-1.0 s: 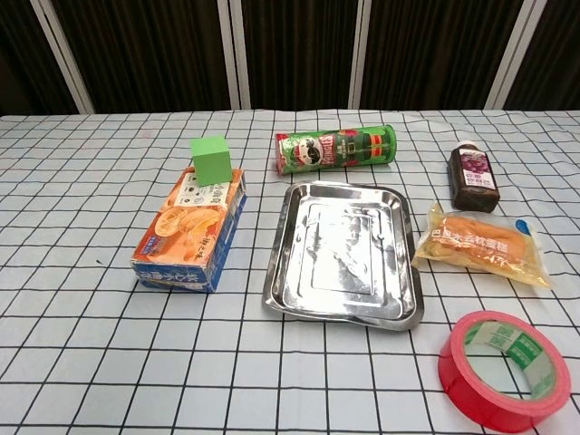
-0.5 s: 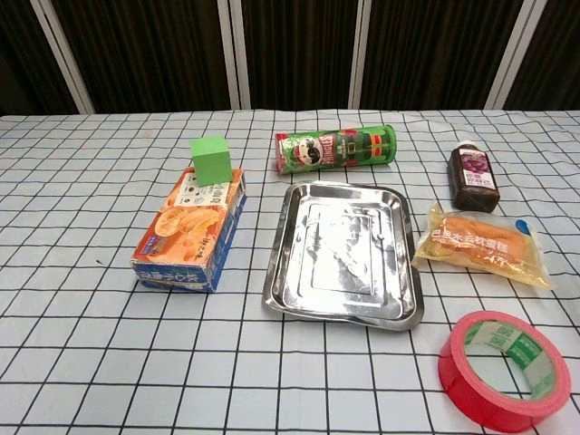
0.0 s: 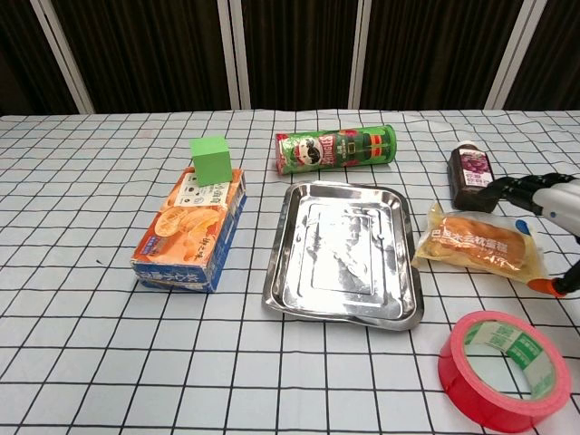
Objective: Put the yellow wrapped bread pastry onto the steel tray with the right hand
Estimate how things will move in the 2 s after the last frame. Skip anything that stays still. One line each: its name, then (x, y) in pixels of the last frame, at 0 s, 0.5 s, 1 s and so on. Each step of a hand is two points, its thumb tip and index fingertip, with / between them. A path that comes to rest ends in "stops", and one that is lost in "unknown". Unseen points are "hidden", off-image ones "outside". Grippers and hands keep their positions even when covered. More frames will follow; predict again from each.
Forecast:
yellow wrapped bread pastry: (481, 247) (484, 255) (477, 243) (408, 212) (353, 229)
right robot hand: (530, 285)/(479, 193) (502, 281)/(469, 212) (481, 265)/(457, 206) (409, 234)/(385, 177) (361, 244)/(325, 162)

